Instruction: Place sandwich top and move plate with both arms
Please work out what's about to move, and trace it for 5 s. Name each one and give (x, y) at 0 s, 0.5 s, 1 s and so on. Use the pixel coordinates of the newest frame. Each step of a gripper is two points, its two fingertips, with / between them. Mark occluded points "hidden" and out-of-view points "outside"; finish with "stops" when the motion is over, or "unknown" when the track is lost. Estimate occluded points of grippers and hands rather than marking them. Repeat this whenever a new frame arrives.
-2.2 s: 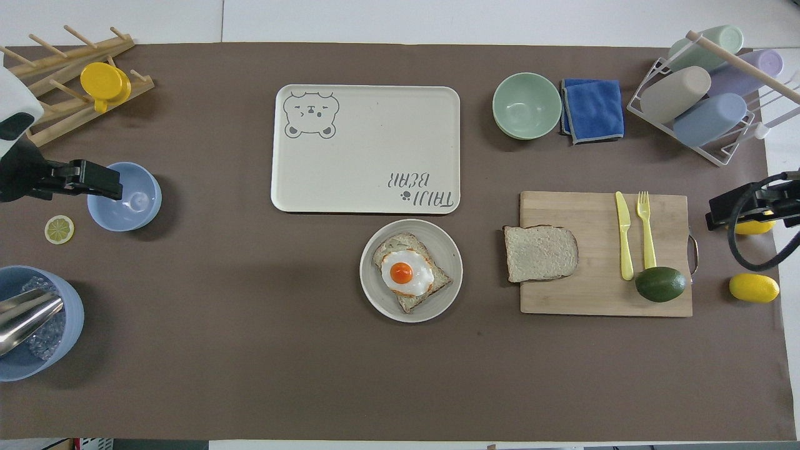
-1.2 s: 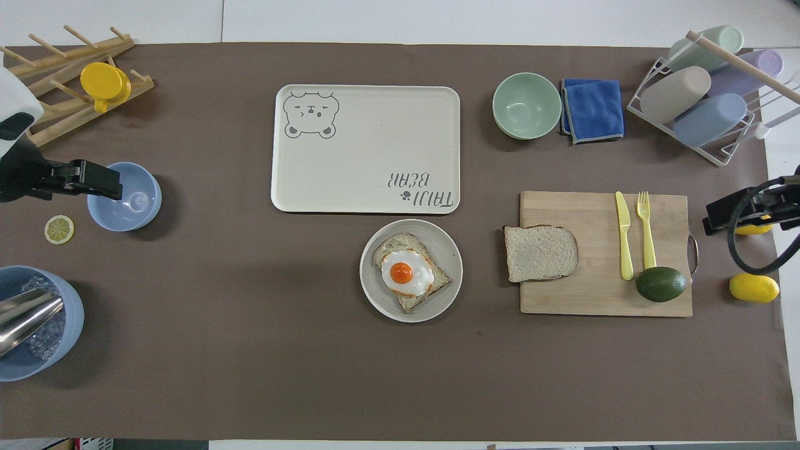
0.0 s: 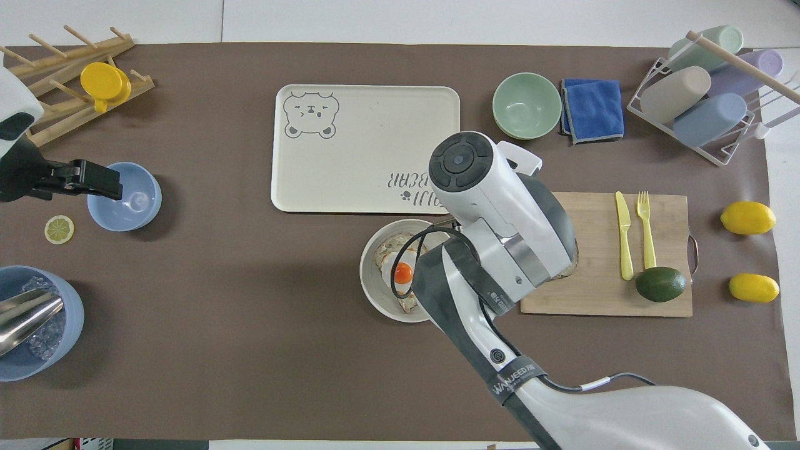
plain bread slice: (540, 252) (540, 252) (540, 252) (540, 252) (540, 252) (515, 255) (460, 265) (424, 274) (416, 276) stops
robot's right gripper: (527, 227)/(484, 237) (532, 247)/(494, 253) (536, 254)/(499, 259) (534, 258)/(501, 264) (536, 263)/(505, 268) (516, 270)/(510, 271) (453, 282)/(449, 283) (410, 295)/(406, 296) (397, 295)/(386, 297) (420, 273)/(376, 281) (528, 241)/(469, 248)

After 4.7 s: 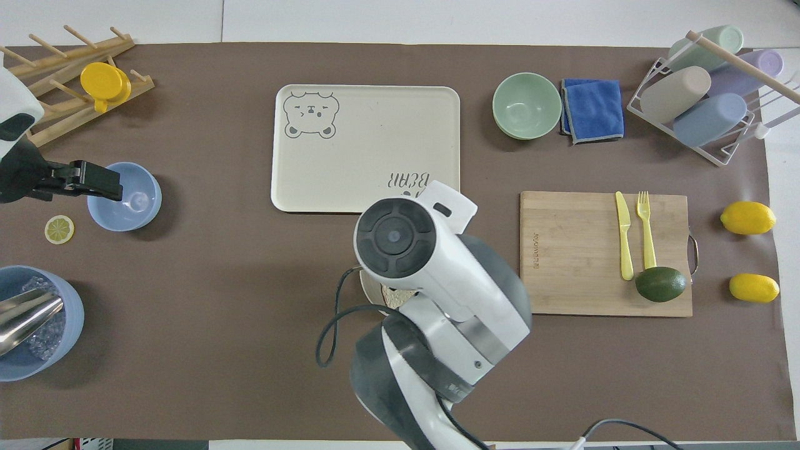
plain bread slice: (412, 278) (412, 278) (412, 278) (412, 278) (412, 278) (412, 278) (414, 278) (415, 278) (415, 278) (413, 276) (399, 252)
round white plate: (411, 270) (411, 270) (411, 270) (411, 270) (411, 270) (411, 270) (411, 270) (411, 270) (410, 270) (407, 271) (392, 248)
bread slice with fried egg: (410, 271) (410, 271) (410, 271) (410, 271) (410, 271) (410, 271) (410, 271) (410, 271) (410, 271) (409, 271) (393, 249)
robot's left gripper: (113, 191)/(47, 192) (115, 191)/(48, 192) (124, 192)/(58, 192) (226, 207)/(167, 207) (315, 227)/(266, 227) (355, 267)/(310, 268) (372, 280)/(333, 286) (375, 277)/(343, 283) (370, 277)/(351, 281) (363, 277)/(361, 278) (348, 262)/(346, 263)
robot's right gripper: (456, 256)/(403, 266) (568, 241)/(505, 245) (685, 241)/(614, 241) (733, 231)/(662, 233) (729, 225)/(659, 228) (736, 224)/(666, 228) (744, 214)/(673, 218) stops

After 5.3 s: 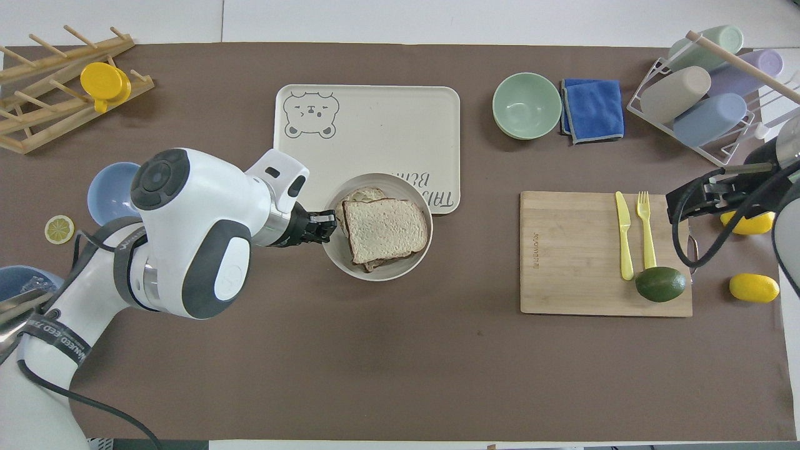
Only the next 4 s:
plain bread slice: (385, 229) (362, 174) (363, 156) stops
round white plate: (378, 226) (354, 172) (356, 153) stops
bread slice with fried egg: (379, 228) (356, 174) (358, 156) stops
robot's left gripper: (325, 234)/(324, 235) (302, 183)/(301, 184) (308, 157)/(307, 158) (308, 153)/(307, 153) (312, 145)/(288, 152) (238, 116)/(196, 131) (155, 124)/(102, 137) (108, 196)/(42, 205) (118, 200)/(52, 209)

